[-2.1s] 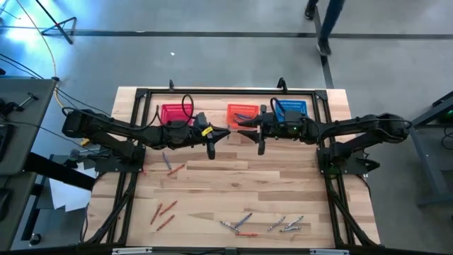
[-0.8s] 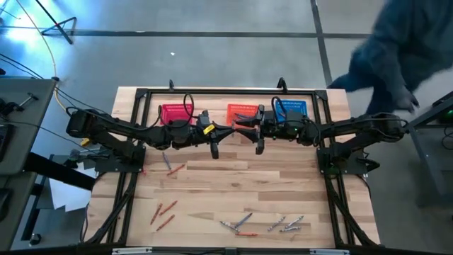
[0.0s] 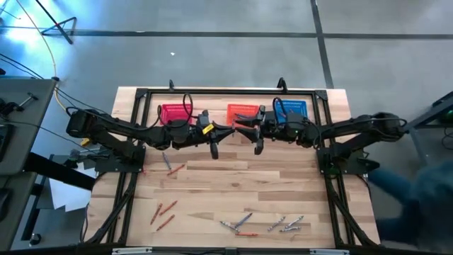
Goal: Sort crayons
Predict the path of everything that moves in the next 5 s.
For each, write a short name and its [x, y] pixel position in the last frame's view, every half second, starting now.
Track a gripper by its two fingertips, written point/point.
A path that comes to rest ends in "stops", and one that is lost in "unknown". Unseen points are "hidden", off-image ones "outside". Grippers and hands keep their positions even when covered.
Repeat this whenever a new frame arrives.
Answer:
grey crayon: [234, 130] [234, 130] [234, 130] [234, 129] [234, 127] [229, 122] [224, 116] [216, 112] [202, 111] [188, 109] [188, 108]
robot's left gripper: [234, 129]/[234, 129] [235, 130]/[235, 130] [235, 131]/[235, 131] [235, 130]/[236, 132] [234, 130]/[236, 136] [232, 136]/[234, 142] [212, 130]/[215, 134] [189, 122]/[192, 125] [173, 124]/[177, 127] [171, 125]/[174, 128] [165, 121]/[169, 123]
robot's right gripper: [235, 128]/[236, 123] [229, 130]/[230, 125] [229, 128]/[229, 127] [229, 128]/[229, 128] [229, 125]/[229, 125] [233, 119]/[233, 118] [233, 113]/[233, 113] [210, 111]/[210, 111] [195, 110]/[195, 109] [182, 111]/[183, 110] [184, 109]/[184, 109]

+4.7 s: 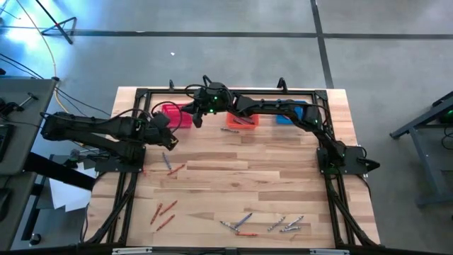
grey crayon: [183, 109] [191, 107] [199, 104] [209, 99] [216, 97] [211, 106] [206, 115] [202, 123] [201, 130] [198, 128] [198, 127]
robot's left gripper: [168, 123]/[171, 126] [171, 121]/[174, 124] [170, 121]/[173, 123] [163, 107]/[167, 109] [153, 94]/[157, 95] [170, 94]/[174, 97] [188, 129]/[190, 132] [186, 128]/[189, 132] [189, 129]/[192, 133] [192, 125]/[196, 132] [195, 121]/[199, 130]
robot's right gripper: [182, 109]/[182, 109] [182, 111]/[182, 111] [200, 108]/[200, 107] [216, 101]/[216, 101] [214, 93]/[214, 93] [201, 102]/[201, 101] [200, 115]/[200, 114] [196, 125]/[196, 125] [196, 131]/[196, 131] stops

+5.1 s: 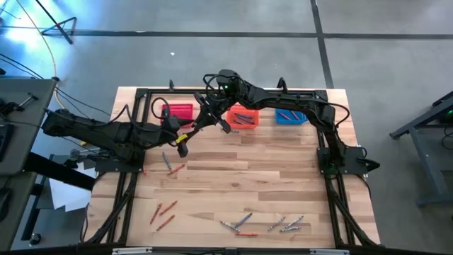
grey crayon: [197, 127] [196, 127] [196, 128] [196, 127] [196, 124] hidden hidden hidden hidden hidden [177, 116]
robot's left gripper: [195, 121]/[199, 129] [198, 120]/[202, 129] [202, 125]/[204, 129] [203, 127]/[203, 127] [194, 117]/[195, 118] [170, 108]/[171, 109] [172, 113]/[172, 113] [175, 114]/[176, 116] [182, 114]/[184, 117] [183, 153]/[184, 156] [175, 161]/[177, 164]
robot's right gripper: [194, 129]/[193, 128] [192, 131]/[192, 131] [192, 131]/[191, 130] [193, 130]/[191, 128] [198, 111]/[195, 106] [206, 114]/[204, 110] [219, 132]/[217, 128] [237, 132]/[236, 127] [242, 133]/[241, 128] [245, 141]/[244, 136] [260, 151]/[259, 145]

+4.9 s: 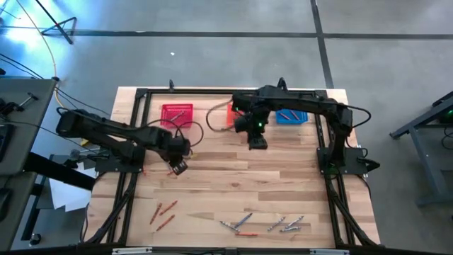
red crayon: [176, 170] [176, 170] hidden hidden hidden [165, 169] hidden hidden hidden hidden hidden
robot's left gripper: [177, 159]/[179, 162] [184, 163]/[186, 166] [193, 161]/[194, 164] [182, 164]/[184, 167] [179, 168]/[180, 171] [183, 168]/[185, 170] [170, 172]/[171, 174] [174, 169]/[177, 170] [174, 169]/[176, 170] [172, 167]/[178, 166] [174, 166]/[181, 165]
robot's right gripper: [251, 150]/[250, 145] [265, 158]/[265, 152] [262, 163]/[263, 157] [260, 165]/[261, 159] [259, 165]/[260, 159] [259, 165]/[260, 159] [259, 165]/[259, 159] [261, 165]/[260, 159] [262, 160]/[261, 154] [262, 154]/[261, 148] [262, 152]/[261, 146]

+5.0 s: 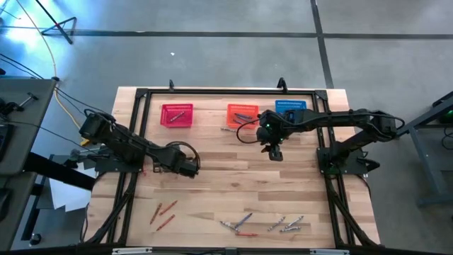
red crayon: hidden hidden hidden [172, 162] [184, 151] [196, 140] [207, 136] [217, 135] [223, 137] [227, 138] [227, 137]
robot's left gripper: [174, 166]/[181, 165] [163, 164]/[170, 165] [162, 167]/[168, 169] [165, 170]/[168, 171] [169, 169]/[169, 169] [190, 150]/[190, 150] [209, 133]/[209, 133] [219, 134]/[219, 134] [224, 136]/[224, 136] [230, 137]/[230, 137] [230, 137]/[230, 137]
robot's right gripper: [262, 152]/[261, 146] [261, 152]/[261, 146] [262, 152]/[261, 146] [261, 153]/[261, 147] [260, 152]/[259, 146] [250, 148]/[250, 142] [227, 131]/[227, 124] [225, 137]/[225, 129] [225, 135]/[225, 128] [225, 139]/[224, 132] [225, 136]/[225, 135]

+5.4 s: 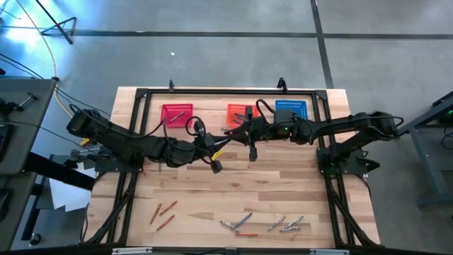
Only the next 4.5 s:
red crayon: [226, 137] [243, 122] [256, 110] hidden hidden [282, 108] [282, 110] [282, 112] stops
robot's right gripper: [225, 136]/[225, 135] [228, 123]/[228, 123] [262, 110]/[263, 109] [279, 107]/[279, 106] [285, 97]/[285, 96] [289, 102]/[289, 101] [287, 106]/[288, 105] [287, 107]/[289, 105] [290, 125]/[293, 124] [294, 170]/[296, 167]

